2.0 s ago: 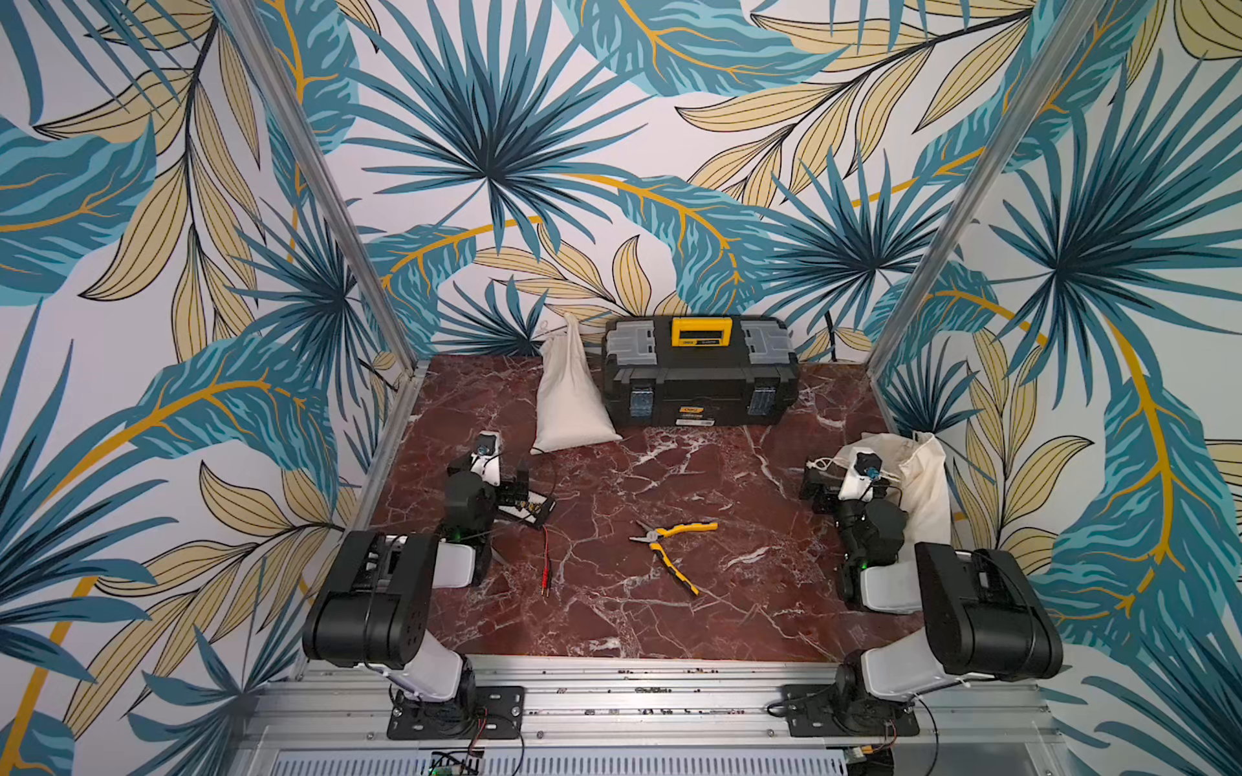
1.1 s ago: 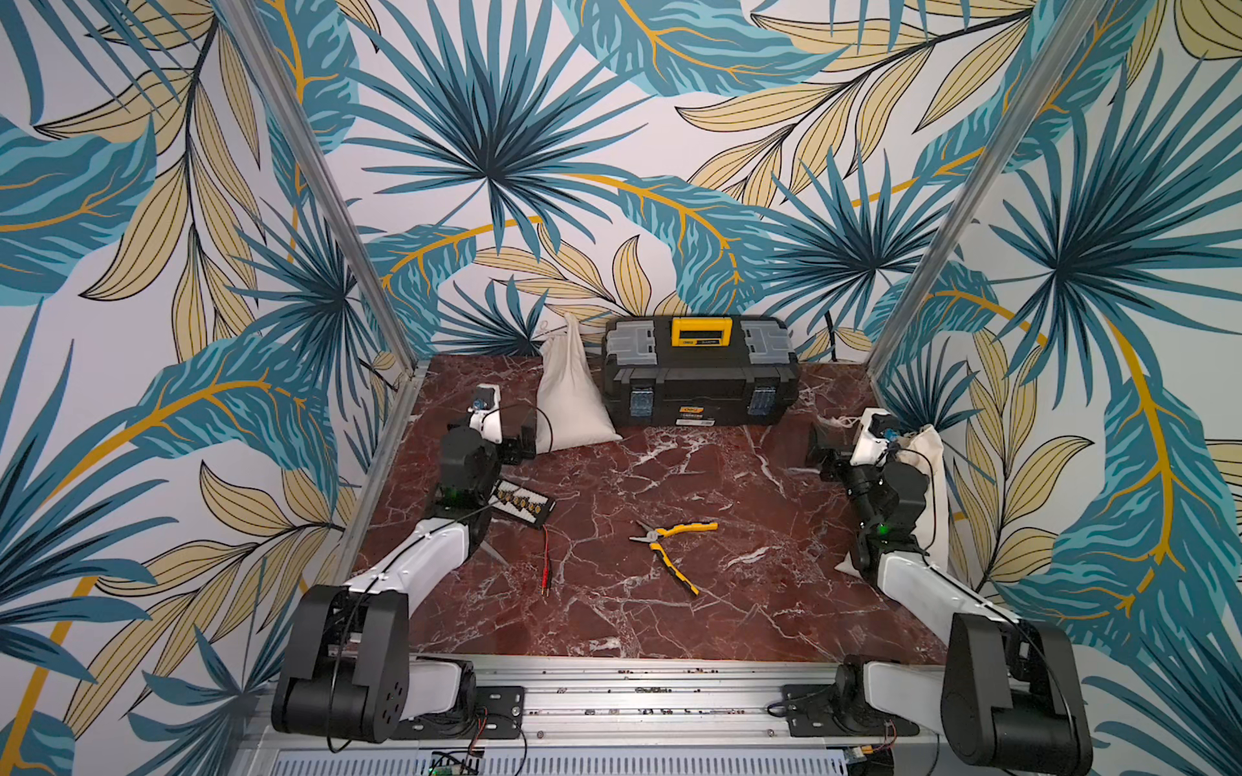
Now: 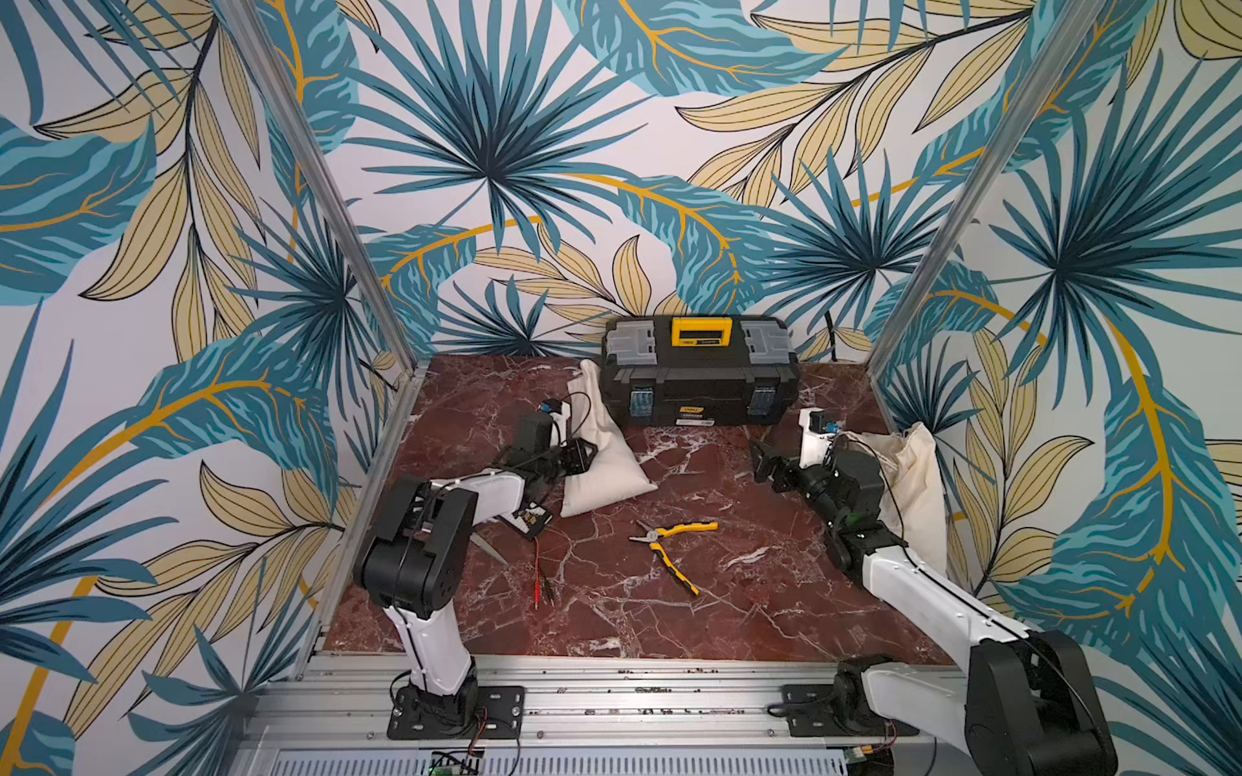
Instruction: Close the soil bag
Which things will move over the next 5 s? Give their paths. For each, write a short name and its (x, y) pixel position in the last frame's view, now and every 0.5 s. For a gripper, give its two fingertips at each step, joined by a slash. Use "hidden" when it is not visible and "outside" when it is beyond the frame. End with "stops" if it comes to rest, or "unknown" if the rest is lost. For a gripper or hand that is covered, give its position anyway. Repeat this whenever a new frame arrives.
cream drawstring soil bag: (602, 456) (612, 471) (615, 475) (607, 427) (608, 462) (609, 482) (609, 483) (622, 496) (632, 473) (641, 474) (645, 476)
robot's left gripper: (590, 452)/(599, 450) (547, 438)/(569, 427) (593, 423)/(604, 417) (596, 379)/(596, 379) (632, 430)/(632, 430) (654, 448)/(654, 448) (654, 447)/(654, 447) (650, 439)/(664, 453) (675, 410)/(691, 433) (702, 414)/(703, 417) (694, 405)/(700, 412)
robot's right gripper: (751, 440)/(794, 434) (747, 443)/(789, 437) (741, 447)/(783, 441) (745, 440)/(788, 431) (709, 429)/(744, 407) (678, 461)/(706, 435) (669, 461)/(683, 449) (696, 437)/(697, 436) (700, 409)/(701, 408) (709, 405)/(711, 404) (752, 387)/(754, 386)

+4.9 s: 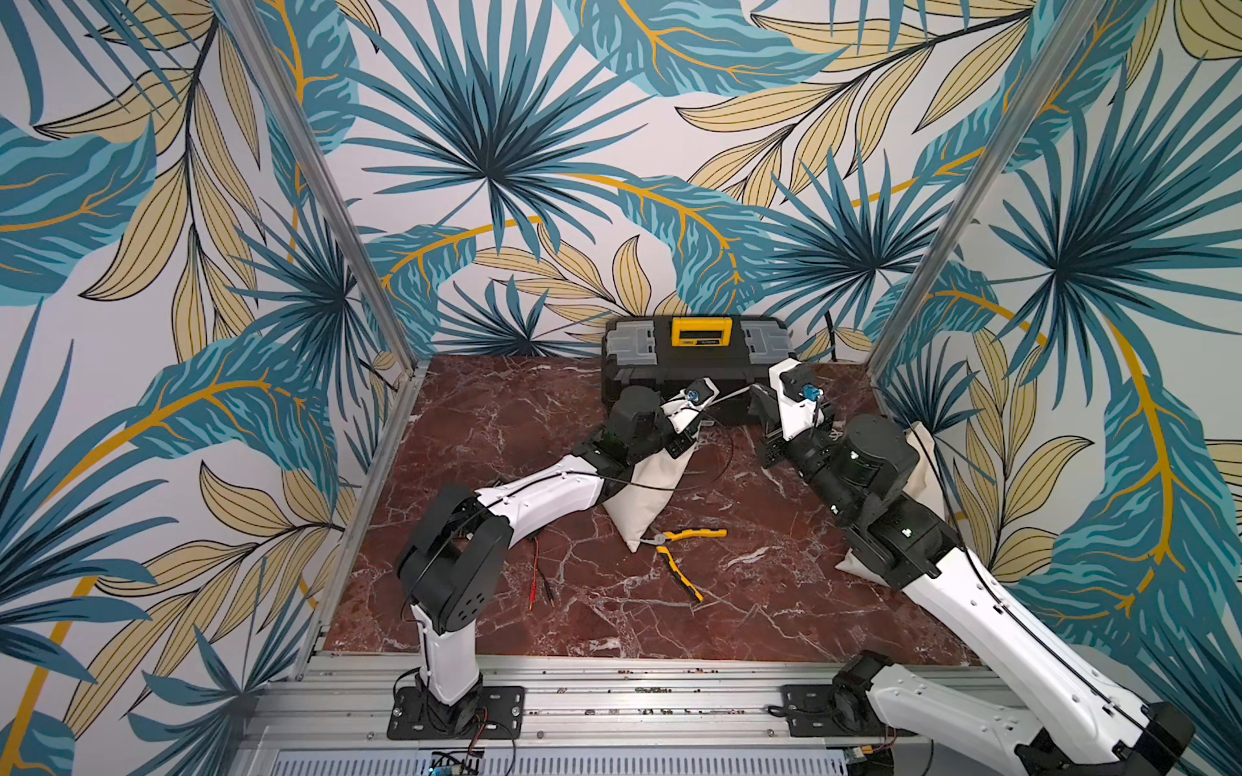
cream drawstring soil bag: (648, 477) (627, 466) (615, 458) (629, 456) (633, 454) (633, 458) (631, 458) (619, 442) (618, 461) (617, 479) (623, 485)
robot's left gripper: (698, 405)/(704, 412) (644, 392)/(647, 394) (623, 409)/(635, 415) (646, 390)/(666, 411) (683, 400)/(690, 410) (660, 395)/(662, 396) (647, 398)/(654, 402) (616, 402)/(618, 403) (584, 412)/(593, 416) (642, 448)/(664, 474) (703, 451)/(715, 478)
robot's right gripper: (753, 387)/(755, 386) (752, 391)/(754, 390) (716, 331)/(717, 330) (719, 338)/(721, 337) (723, 338)/(724, 337) (759, 371)/(761, 370) (769, 394)/(771, 393) (771, 400)/(773, 399) (740, 389)/(742, 389) (750, 406)/(751, 405) (747, 419)/(749, 418)

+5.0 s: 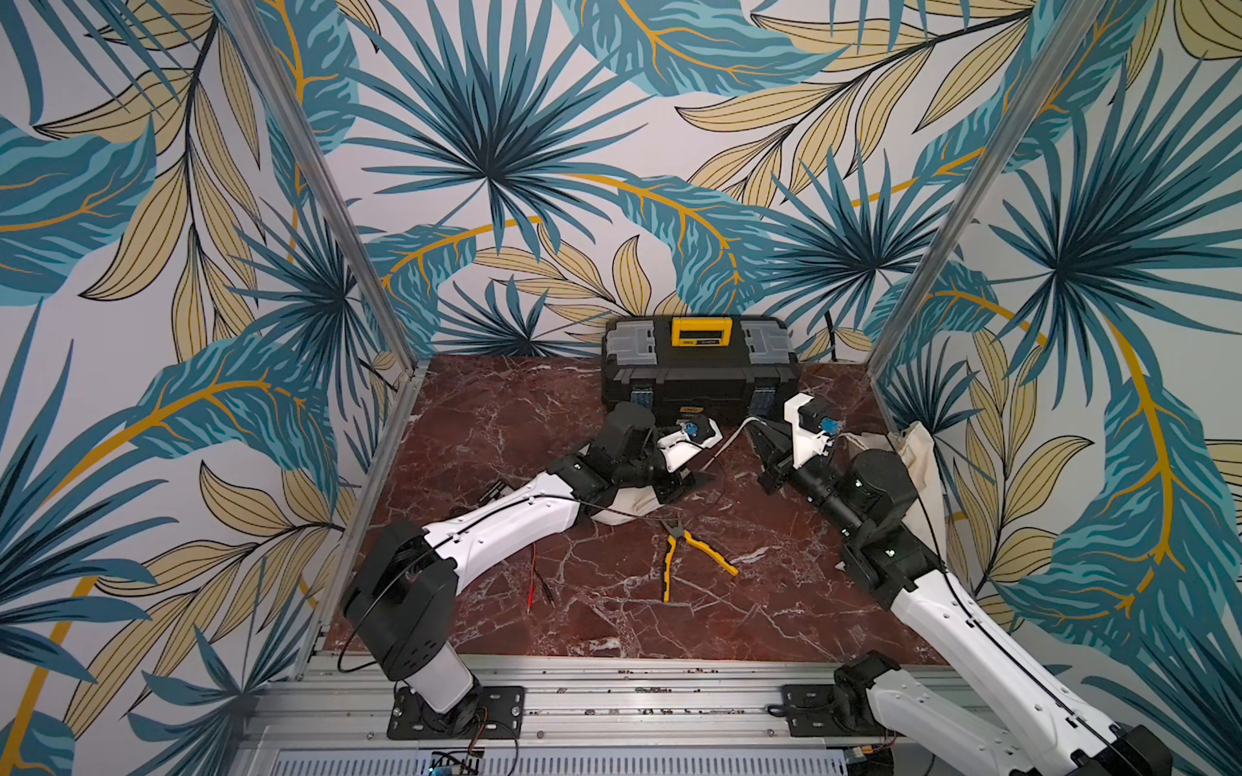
cream drawstring soil bag: (623, 485) (609, 479) (607, 481) (601, 484) (603, 479) (601, 465) (560, 446) (515, 448) (504, 456) stops
cream drawstring soil bag: (885, 473) (885, 473) (885, 473) (885, 473) (885, 473) (885, 473) (885, 473) (885, 473) (885, 473) (885, 473) (795, 466)
robot's left gripper: (703, 451)/(715, 478) (709, 481)/(709, 481) (685, 475)/(690, 479) (660, 478)/(666, 482) (632, 474)/(639, 477) (597, 472)/(597, 472) (528, 430)/(528, 430) (449, 443)/(449, 443) (464, 449)/(511, 447) (485, 440)/(535, 442) (526, 442)/(573, 455)
robot's right gripper: (747, 419)/(749, 418) (768, 429)/(769, 428) (790, 459)/(791, 459) (788, 472)/(790, 472) (801, 475)/(802, 475) (807, 486)/(809, 486) (731, 454)/(732, 454) (697, 444)/(719, 439) (801, 411)/(859, 410) (840, 452)/(875, 449) (806, 404)/(807, 404)

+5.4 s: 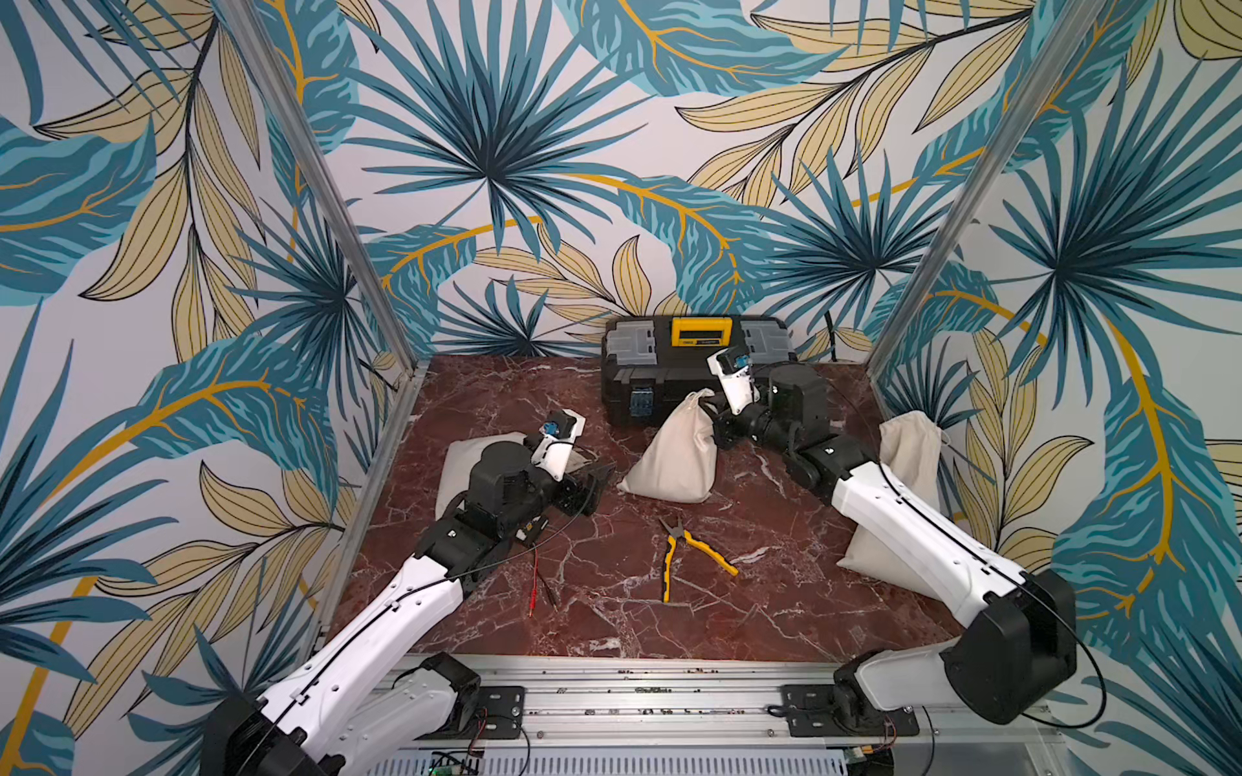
cream drawstring soil bag: (675, 456) (663, 462) (662, 462) (661, 469) (661, 476) (663, 477) (676, 477) (691, 477) (698, 472) stops
robot's left gripper: (573, 441)/(615, 466) (616, 410)/(646, 433) (640, 415)/(654, 426) (615, 420)/(615, 420) (624, 407)/(624, 407) (606, 410)/(606, 410) (579, 425)/(579, 425) (585, 405)/(585, 405) (605, 422)/(605, 422) (596, 403)/(596, 403) (579, 419)/(579, 419)
robot's right gripper: (700, 399)/(701, 398) (651, 408)/(652, 408) (644, 411)/(645, 410) (663, 424)/(669, 418) (624, 420)/(644, 393) (629, 414)/(630, 413) (697, 432)/(704, 427) (705, 382)/(711, 379) (695, 428)/(715, 414) (652, 411)/(675, 388) (679, 414)/(683, 410)

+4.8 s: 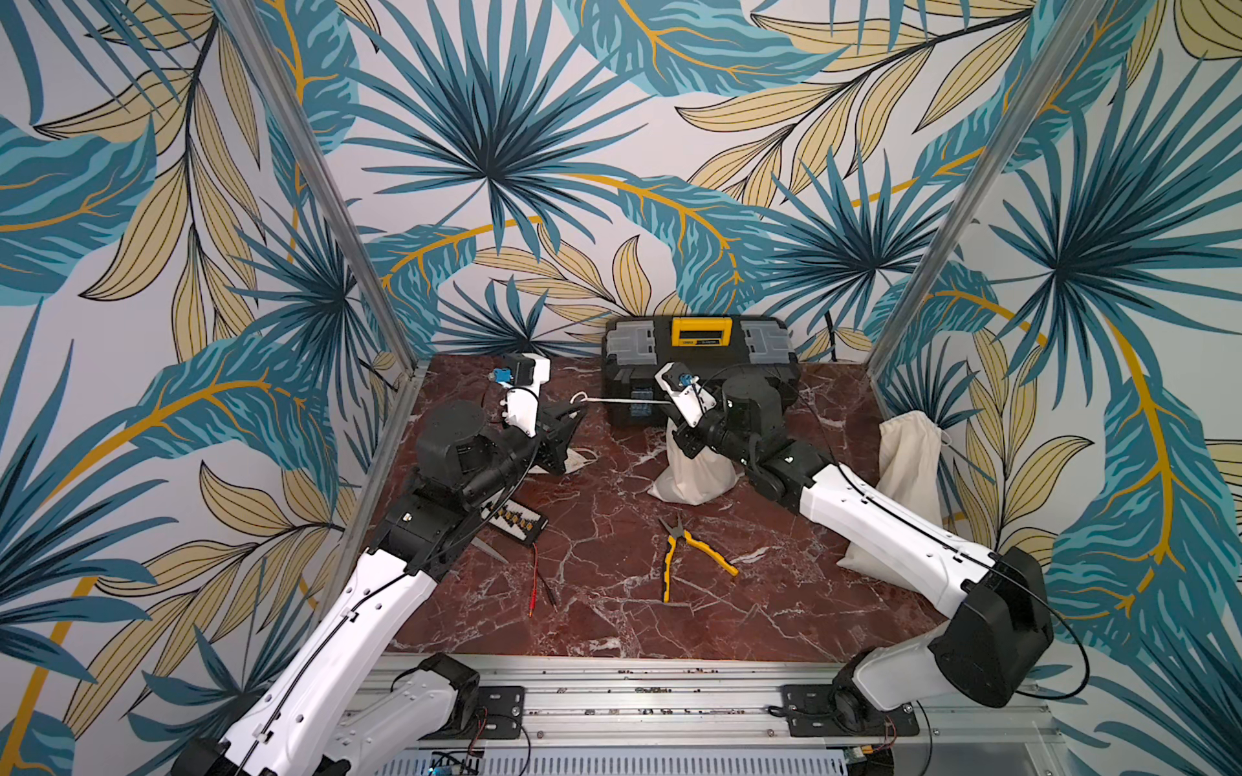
cream drawstring soil bag: (695, 464) (695, 467) (696, 471) (688, 467) (645, 437) (602, 407) (574, 433) (565, 438) stops
large cream drawstring soil bag: (902, 518) (902, 518) (902, 518) (902, 518) (902, 518) (902, 518) (902, 518) (902, 518) (902, 521) (794, 441) (734, 445)
robot's left gripper: (587, 404)/(587, 404) (578, 433)/(578, 433) (575, 435)/(575, 435) (560, 431)/(560, 431) (554, 408)/(554, 408) (475, 351)/(475, 351) (453, 450)/(453, 450) (401, 452)/(437, 431) (484, 418)/(533, 419) (575, 396)/(618, 415) (628, 422)/(662, 429)
robot's right gripper: (663, 404)/(668, 399) (688, 427)/(692, 422) (708, 432)/(713, 428) (705, 427)/(710, 424) (693, 406)/(697, 402) (607, 336)/(619, 329) (683, 420)/(725, 400) (870, 436)/(928, 445) (897, 461)/(905, 463) (815, 408)/(816, 408) (690, 444)/(691, 443)

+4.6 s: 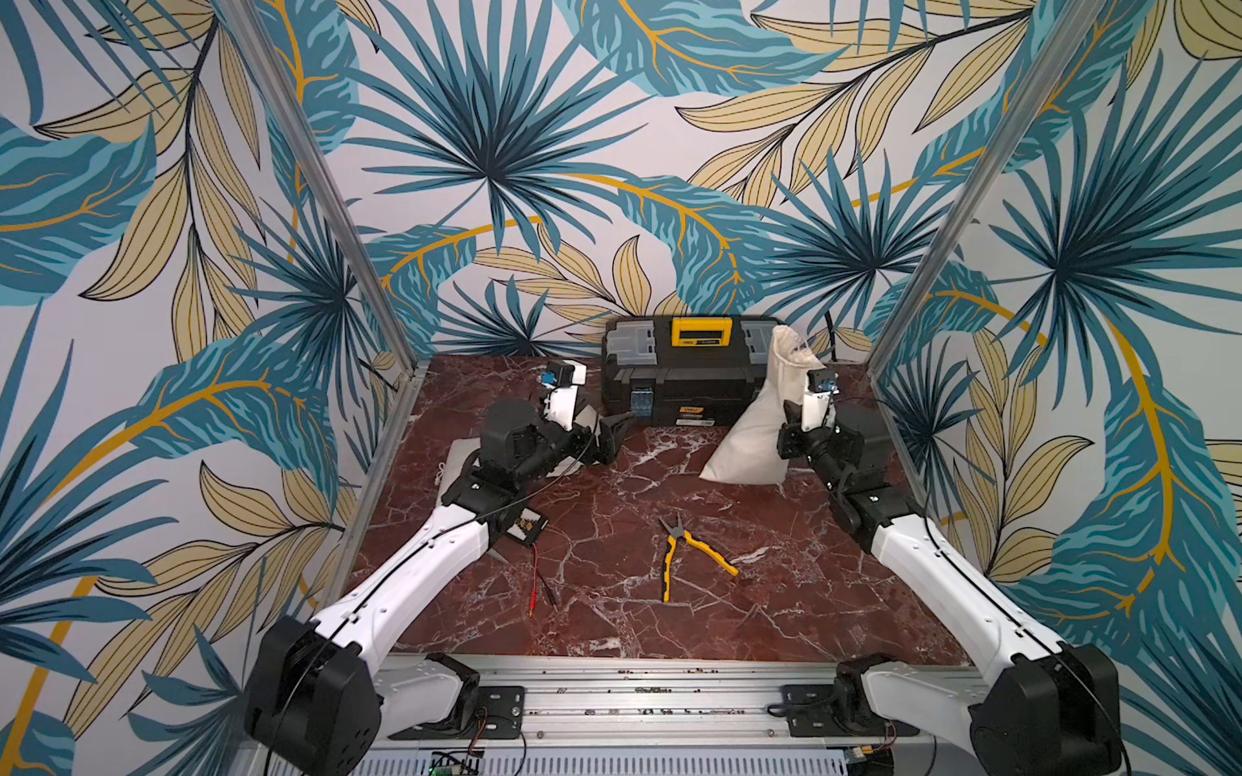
large cream drawstring soil bag: (767, 421) (726, 451) (685, 481) (650, 450) (623, 438) (622, 456) (619, 460) stops
robot's left gripper: (594, 398)/(634, 416) (626, 423)/(660, 427) (618, 439)/(645, 431) (643, 431)/(643, 431) (630, 385)/(630, 385) (629, 413)/(629, 413) (633, 416)/(633, 416) (635, 416)/(635, 416) (635, 418)/(635, 418) (618, 414)/(618, 414) (627, 424)/(627, 424)
robot's right gripper: (786, 403)/(788, 402) (686, 445)/(687, 444) (681, 452)/(682, 451) (682, 458)/(692, 451) (679, 450)/(716, 421) (655, 446)/(688, 412) (630, 470)/(656, 443) (634, 480)/(655, 467) (640, 460)/(655, 454) (688, 442)/(689, 442) (650, 464)/(655, 461)

